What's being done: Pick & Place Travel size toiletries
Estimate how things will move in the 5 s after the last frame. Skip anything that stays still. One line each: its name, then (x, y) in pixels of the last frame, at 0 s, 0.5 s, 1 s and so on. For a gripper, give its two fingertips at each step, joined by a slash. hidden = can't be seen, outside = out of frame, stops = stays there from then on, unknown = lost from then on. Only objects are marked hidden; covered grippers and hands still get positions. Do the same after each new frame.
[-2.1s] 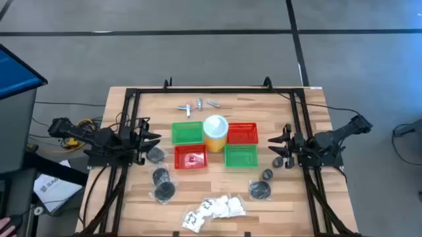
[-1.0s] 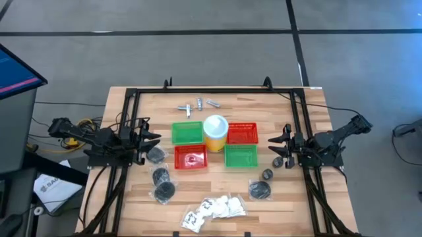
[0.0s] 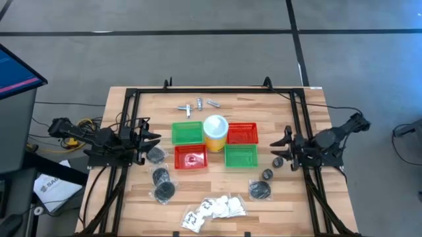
robot's right gripper: (270, 151)/(270, 146) (273, 155)/(272, 147) (271, 158)/(270, 149) (277, 159)/(277, 151) (282, 162)/(285, 153) (281, 163)/(285, 155) (279, 165)/(283, 157) (276, 162)/(281, 154) (275, 163)/(281, 155) stops

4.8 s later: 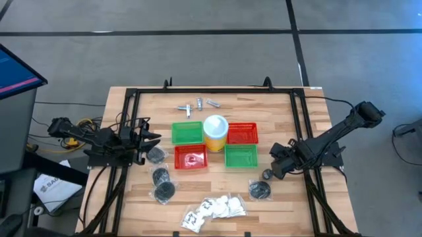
dark grey travel bottle: hidden (278, 161) (272, 153) (264, 144) (251, 142) (238, 145) (230, 148) (227, 149) (226, 148) (225, 149) (222, 147)
robot's left gripper: (162, 136)/(162, 140) (162, 136)/(161, 140) (161, 135)/(160, 139) (162, 136)/(161, 140) (176, 141)/(175, 144) (196, 146)/(196, 151) (212, 142)/(212, 153) (222, 142)/(222, 154) (230, 143)/(230, 155) stops
robot's right gripper: (277, 162)/(280, 158) (278, 161)/(280, 157) (275, 152)/(277, 147) (266, 142)/(268, 137) (250, 145)/(251, 139) (238, 146)/(238, 140) (230, 150)/(230, 144) stops

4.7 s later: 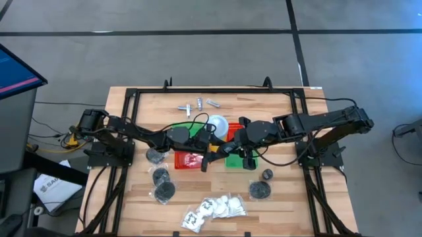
dark grey travel bottle: (225, 149) (219, 146) (209, 141) (195, 132) (189, 125) (190, 127) (190, 132) (189, 135) stops
robot's left gripper: (230, 146)/(229, 155) (225, 144)/(226, 153) (203, 138)/(206, 147) (189, 129)/(193, 137) (180, 124)/(185, 129) (184, 126)/(188, 132) (186, 129)/(190, 135) (187, 129)/(191, 135) (184, 116)/(190, 120) (182, 107)/(187, 110) (188, 104)/(193, 107)

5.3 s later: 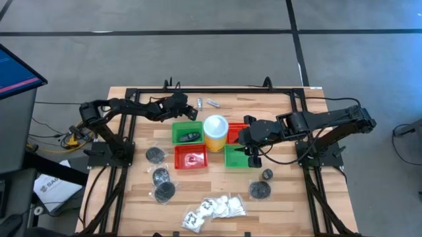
small silver toothpaste tube: (189, 111) (189, 111) (189, 111) hidden hidden hidden (191, 107) (192, 105) (196, 112) (204, 129) (214, 138)
robot's left gripper: (187, 105)/(192, 107) (187, 106)/(192, 108) (186, 109)/(191, 111) (186, 111)/(191, 113) (187, 112)/(188, 113) (188, 111)/(189, 112) (189, 109)/(190, 109) (192, 106)/(193, 106) (195, 112)/(196, 113) (204, 130)/(205, 132) (215, 139)/(215, 141)

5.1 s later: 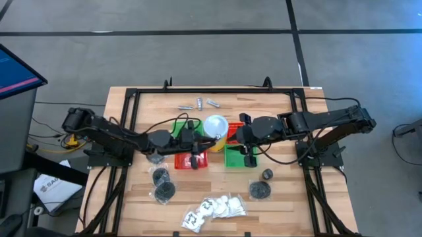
small silver toothpaste tube: (216, 139) (217, 140) (219, 141) (219, 142) (220, 142) (230, 146) hidden hidden hidden hidden (243, 157)
robot's right gripper: (226, 148)/(226, 141) (219, 146)/(218, 140) (216, 146)/(216, 139) (216, 144)/(216, 142) (219, 144)/(218, 141) (228, 146)/(228, 144) (236, 151)/(236, 149) (242, 153)/(243, 151) (243, 155)/(243, 153) stops

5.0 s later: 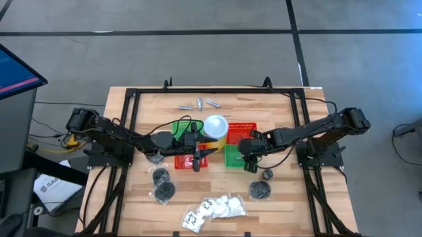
robot's right gripper: (242, 158)/(243, 151) (247, 160)/(248, 154) (256, 168)/(258, 162) (262, 171)/(265, 165) (265, 173)/(268, 167) (265, 173)/(268, 167) (263, 175)/(267, 169) stops

